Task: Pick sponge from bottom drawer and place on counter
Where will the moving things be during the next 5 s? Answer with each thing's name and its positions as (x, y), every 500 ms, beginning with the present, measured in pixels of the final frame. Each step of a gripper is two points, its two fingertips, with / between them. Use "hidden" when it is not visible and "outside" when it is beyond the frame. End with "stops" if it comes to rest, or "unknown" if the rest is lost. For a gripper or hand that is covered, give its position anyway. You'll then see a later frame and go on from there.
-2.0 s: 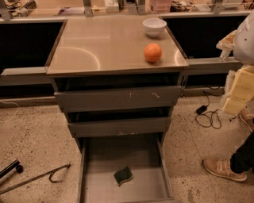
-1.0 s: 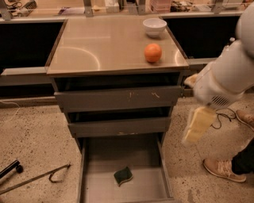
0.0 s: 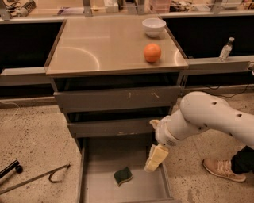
robot gripper: (147, 170)/(151, 123) (146, 172)/(152, 128) (144, 177)/(153, 141) (144, 180)/(155, 150) (142, 182)/(152, 153) (136, 182)/(146, 154) (125, 181)/(134, 154) (123, 181)/(132, 155) (121, 183)/(129, 157) (120, 185)/(126, 160) (120, 185)/(126, 162)

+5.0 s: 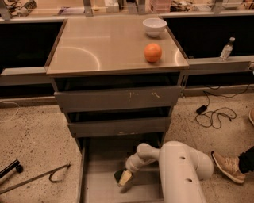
green and yellow sponge: (123, 176) (123, 176) (123, 176) (123, 176) (122, 177) (122, 178) (123, 178) (124, 166) (127, 162) (125, 162) (121, 158)
robot gripper: (120, 185)/(126, 162) (119, 188)/(124, 163) (117, 190)/(123, 166) (117, 190)/(122, 169) (117, 188)/(120, 173) (117, 185)/(120, 176) (118, 184)/(120, 175) (121, 172)/(123, 159) (125, 169)/(125, 155) (123, 169)/(124, 155) (119, 165)/(120, 150)

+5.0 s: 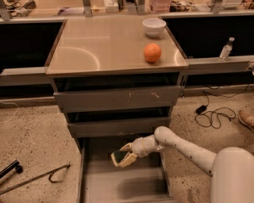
green and yellow sponge: (121, 158) (115, 150) (114, 148) (106, 142) (91, 127) (84, 106) (76, 84) (80, 70) (83, 64) (93, 51) (102, 46)
robot gripper: (119, 165)/(120, 150) (114, 159)/(112, 141) (113, 157)/(110, 138) (106, 151)/(102, 132) (91, 137)/(87, 117) (84, 116)/(81, 95) (76, 95)/(74, 73) (77, 81)/(77, 58) (80, 75)/(81, 52) (90, 61)/(92, 39) (98, 56)/(101, 34)

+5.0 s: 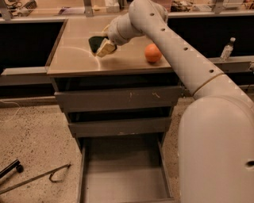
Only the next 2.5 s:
green and yellow sponge: (102, 46) (104, 49) (102, 52) stops
robot gripper: (98, 56)/(101, 34) (99, 58)/(103, 39) (96, 61)/(102, 42) (96, 61)/(102, 42) (96, 61)/(104, 39) (96, 62)/(107, 33)

